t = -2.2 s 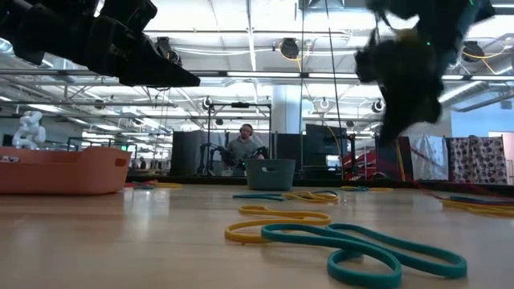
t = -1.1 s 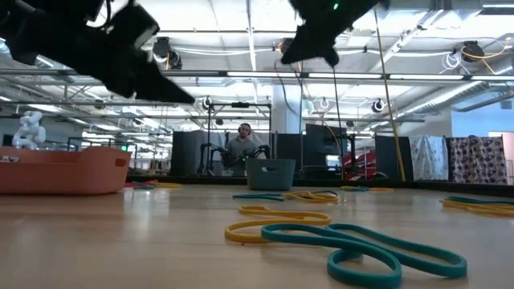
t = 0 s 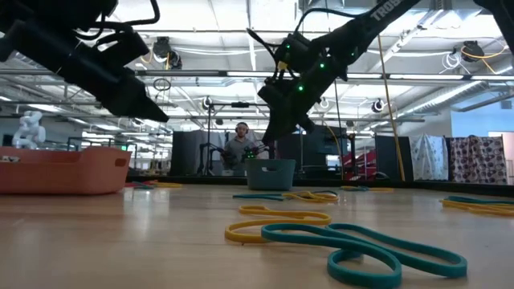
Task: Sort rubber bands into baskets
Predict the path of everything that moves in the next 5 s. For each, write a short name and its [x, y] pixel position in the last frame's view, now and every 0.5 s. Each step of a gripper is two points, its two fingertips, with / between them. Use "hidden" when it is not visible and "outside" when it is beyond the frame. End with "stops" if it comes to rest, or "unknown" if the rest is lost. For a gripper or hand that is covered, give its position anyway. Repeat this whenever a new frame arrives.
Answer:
robot's left gripper: [165, 117]/[168, 119] [165, 117]/[167, 120] [165, 117]/[167, 120] [166, 125]/[167, 127] [163, 124]/[163, 126] [146, 107]/[146, 107] [146, 110]/[147, 109] [144, 112]/[145, 111] stops
robot's right gripper: [264, 143]/[264, 143] [264, 141]/[267, 142] [263, 133]/[268, 135] [236, 107]/[240, 112] [119, 58]/[126, 68] outside outside outside outside outside outside

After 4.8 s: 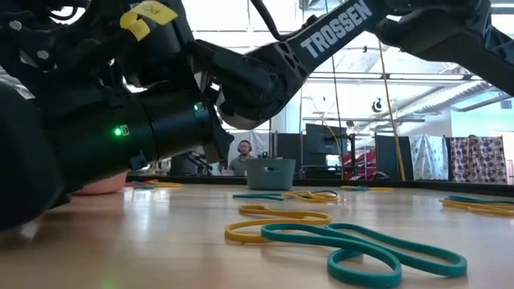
red rubber band: hidden hidden [50, 52] [145, 26] [245, 76] [268, 114] [269, 127] [271, 140] hidden hidden hidden
yellow rubber band: hidden hidden [16, 188] [19, 204] stops
robot's left gripper: [144, 113]/[145, 113] [142, 116]/[142, 116] [142, 117]/[142, 116] [141, 118]/[141, 117] [140, 118]/[141, 117] [146, 113]/[148, 112] [163, 105]/[167, 103] [164, 123]/[168, 123] [159, 136]/[161, 137] [159, 136]/[161, 137] [154, 128]/[156, 128]
robot's right gripper: outside outside outside outside [253, 56]/[253, 56] [272, 84]/[272, 84] [279, 99]/[279, 99] [266, 107]/[266, 107] [268, 122]/[268, 122] [260, 117]/[261, 119] [208, 104]/[209, 108]

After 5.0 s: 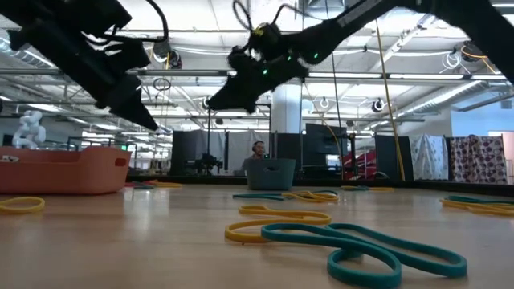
red rubber band: [139, 185] [139, 185] [139, 185] [139, 184] [139, 184] [157, 166] [172, 145] [182, 132] [185, 125] [184, 126] [181, 126]
robot's left gripper: [154, 128]/[156, 128] [148, 152]/[153, 151] [153, 174]/[159, 174] [152, 184]/[157, 184] [157, 183]/[159, 183] [172, 150]/[172, 150] [180, 102]/[180, 102] [190, 88]/[190, 88] [191, 75]/[191, 75] [186, 81]/[186, 81] [189, 75]/[189, 75]
robot's right gripper: [208, 104]/[209, 108] [234, 106]/[235, 110] [262, 112]/[261, 116] [264, 114]/[262, 118] [264, 114]/[263, 118] [264, 116]/[263, 121] [244, 108]/[240, 110] [196, 68]/[193, 69] [190, 69]/[188, 70] [187, 69]/[185, 70] [190, 77]/[188, 77]

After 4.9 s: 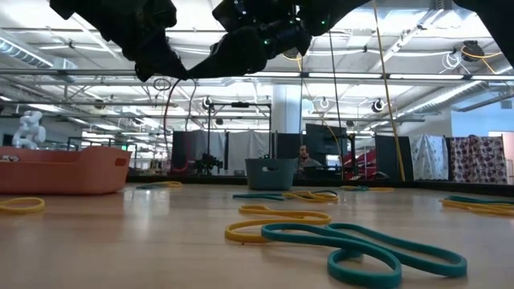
red rubber band: [180, 125] [185, 127] [177, 190] [174, 191] [173, 191] [173, 191] [179, 185] [186, 177] [192, 169] [201, 114] [204, 102]
robot's left gripper: [188, 77]/[188, 77] [191, 74]/[191, 74] [190, 88]/[191, 83] [178, 118]/[178, 114] [174, 176]/[170, 178] [172, 172]/[166, 171] [164, 179]/[158, 179] [161, 192]/[155, 194] [174, 166]/[174, 166] [197, 87]/[197, 87] [197, 87]/[197, 87]
robot's right gripper: [189, 75]/[187, 75] [194, 86]/[193, 86] [206, 97]/[206, 97] [239, 93]/[239, 93] [255, 129]/[255, 129] [256, 129]/[256, 129] [260, 131]/[260, 131] [261, 131]/[261, 131] [267, 126]/[267, 126] [223, 74]/[223, 74] [209, 72]/[205, 74]

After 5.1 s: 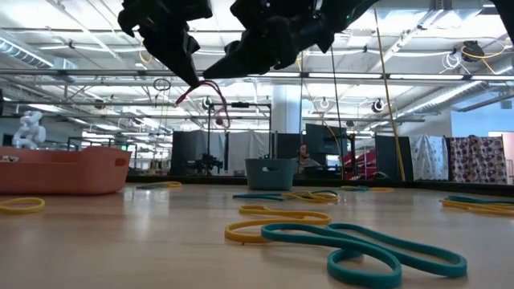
red rubber band: [205, 103] [213, 97] [220, 102] [239, 113] [251, 128] [263, 143] [272, 155] hidden hidden hidden hidden
robot's left gripper: [197, 87]/[197, 87] [204, 80]/[204, 80] [207, 79]/[206, 79] [181, 95]/[177, 97] [172, 62]/[167, 53] [169, 41]/[159, 29] [169, 47]/[160, 36] [177, 78]/[167, 67] [225, 94]/[210, 79] [293, 177]/[286, 174] [277, 222]/[267, 225]
robot's right gripper: [209, 72]/[204, 75] [211, 77]/[207, 80] [214, 86]/[214, 86] [240, 104]/[240, 104] [261, 142]/[261, 142] [264, 147]/[265, 148] [278, 130]/[279, 133] [330, 59]/[324, 70] [362, 64]/[352, 75] [408, 37]/[388, 44] [393, 18]/[374, 23]

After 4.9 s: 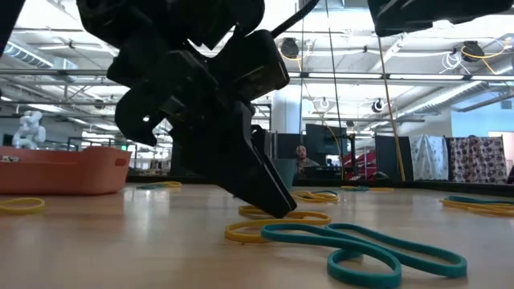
yellow rubber band: [276, 223] [267, 222] [168, 117] [95, 83] [69, 91] [44, 120] hidden hidden hidden hidden hidden
robot's left gripper: [283, 219]/[273, 222] [268, 202]/[268, 203] [199, 61]/[198, 61] [95, 78]/[94, 78] [82, 82]/[82, 82] [67, 113]/[66, 114] [64, 118]/[62, 119] [67, 102]/[60, 103] [55, 84]/[16, 62] [18, 201]/outside [10, 215]/outside
robot's right gripper: [399, 22]/[379, 27] [392, 16]/[373, 22] stops

